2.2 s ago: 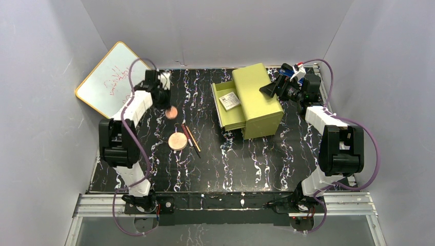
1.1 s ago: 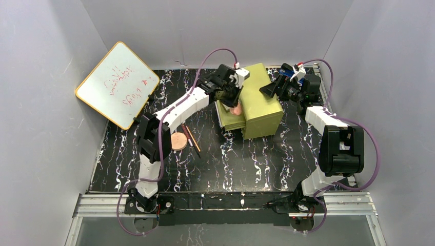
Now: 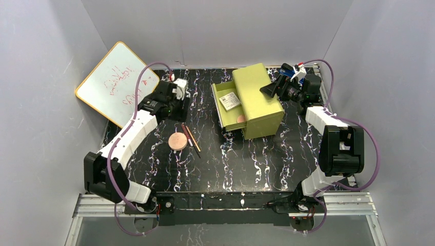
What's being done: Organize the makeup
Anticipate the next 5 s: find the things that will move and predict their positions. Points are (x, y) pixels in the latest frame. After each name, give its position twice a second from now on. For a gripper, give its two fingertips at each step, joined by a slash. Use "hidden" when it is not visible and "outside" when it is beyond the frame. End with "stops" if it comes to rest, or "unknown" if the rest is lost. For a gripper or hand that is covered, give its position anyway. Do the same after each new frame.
large peach round compact: (177, 141) (177, 141) (177, 141) (177, 119) (210, 94) (227, 97) (230, 100) (231, 110) (231, 110) (231, 110) hidden
green drawer with green interior: (231, 105) (231, 105) (231, 105) (231, 105) (231, 105) (231, 105) (231, 105) (231, 105) (231, 105) (236, 104) (249, 102)
robot's left gripper: (174, 114)/(185, 117) (170, 140)/(175, 139) (173, 141)/(173, 141) (174, 122)/(174, 122) (206, 93)/(206, 93) (224, 95)/(224, 95) (227, 97)/(227, 97) (218, 94)/(234, 102) (189, 90)/(206, 93) (196, 110)/(212, 111) (217, 100)/(233, 102)

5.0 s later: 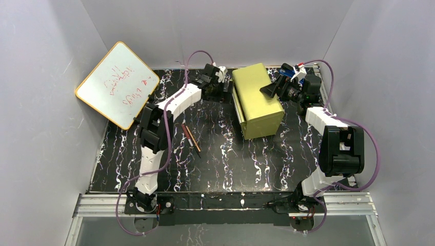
green drawer with black lining: hidden (254, 109) (254, 109) (254, 109) (254, 109) (254, 109) (253, 109) (245, 110) (237, 112) (232, 113) (232, 113)
robot's left gripper: (217, 100)/(233, 102) (221, 108)/(236, 110) (219, 108)/(222, 104) (238, 99)/(239, 97) (237, 104)/(238, 102) (240, 103)/(241, 101) (242, 101)/(242, 100) (234, 102)/(235, 101) (221, 104)/(221, 103) (216, 107)/(217, 104) (200, 96)/(204, 91)

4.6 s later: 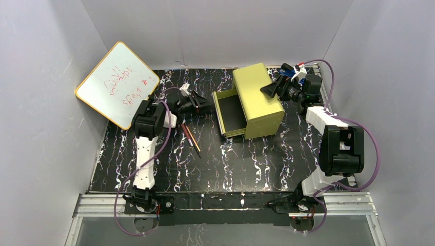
red lip gloss tube: (187, 135) (187, 135) (187, 135) (187, 135) (187, 135) (187, 135) (184, 136) (180, 137) (178, 133) (189, 121) (209, 115)
thin black makeup pencil: (194, 145) (194, 145) (194, 145) (194, 145) (194, 145) (193, 146) (187, 146) (178, 146) stops
robot's left gripper: (213, 107)/(214, 103) (197, 93)/(204, 89) (176, 125)/(184, 124) (171, 140)/(179, 139) (182, 136)/(190, 135) (183, 135)/(190, 134) (180, 132)/(186, 132) (181, 132)/(183, 132) (180, 130)/(181, 130) (187, 115)/(189, 115) (221, 101)/(222, 101)

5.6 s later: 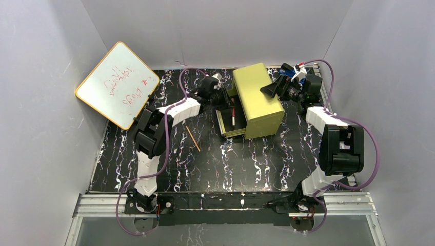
red lip gloss tube: (233, 114) (231, 116) (227, 116) (223, 116) stops
gold makeup pencil: (193, 139) (193, 139) (193, 139) (193, 139) (193, 139) (195, 138) (194, 137) (191, 138) (191, 135) (209, 121) (229, 111)
robot's left gripper: (234, 106)/(235, 105) (231, 105)/(238, 100) (217, 81)/(223, 81) (184, 135)/(188, 135) (192, 138)/(196, 137) (194, 136)/(198, 135) (189, 132)/(192, 132) (191, 132)/(192, 132) (192, 132)/(192, 132) (212, 104)/(212, 104) (230, 102)/(230, 102)

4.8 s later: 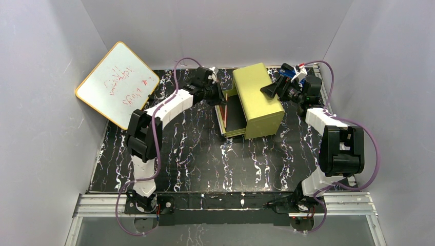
gold makeup pencil: (226, 111) (234, 110) stops
thin black makeup pencil: (177, 145) (177, 145) (177, 145) (177, 145) (177, 145) (176, 145) (175, 145) (175, 141) (200, 121) (226, 113) (231, 115)
robot's left gripper: (227, 103)/(227, 103) (233, 102)/(233, 102) (226, 100)/(237, 95) (189, 82)/(209, 82) (166, 125)/(185, 125) (167, 142)/(183, 141) (177, 141)/(179, 141) (180, 137)/(180, 137) (207, 107)/(207, 107) (229, 101)/(229, 101) (235, 105)/(235, 105)

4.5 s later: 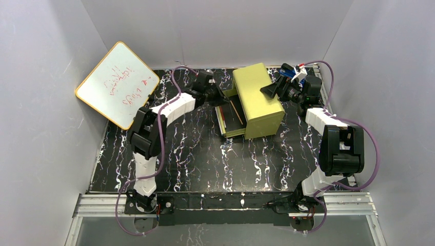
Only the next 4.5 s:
green drawer with black lining: (232, 113) (232, 113) (232, 113) (232, 113) (232, 113) (236, 112) (255, 109) stops
robot's left gripper: (230, 101)/(230, 101) (234, 106)/(234, 106) (230, 108)/(238, 103) (203, 91)/(216, 91) (193, 119)/(205, 118) (206, 112)/(217, 110) (229, 110)/(240, 107) (206, 107)/(223, 109) (185, 77)/(205, 82) (182, 67)/(202, 73)
robot's right gripper: (262, 90)/(273, 93) (262, 90)/(273, 93) (262, 90)/(273, 93) (262, 90)/(273, 93) (262, 90)/(273, 93) (262, 90)/(273, 93) (263, 89)/(274, 92) (263, 89)/(274, 92) (288, 77)/(306, 83) (308, 70)/(330, 79)

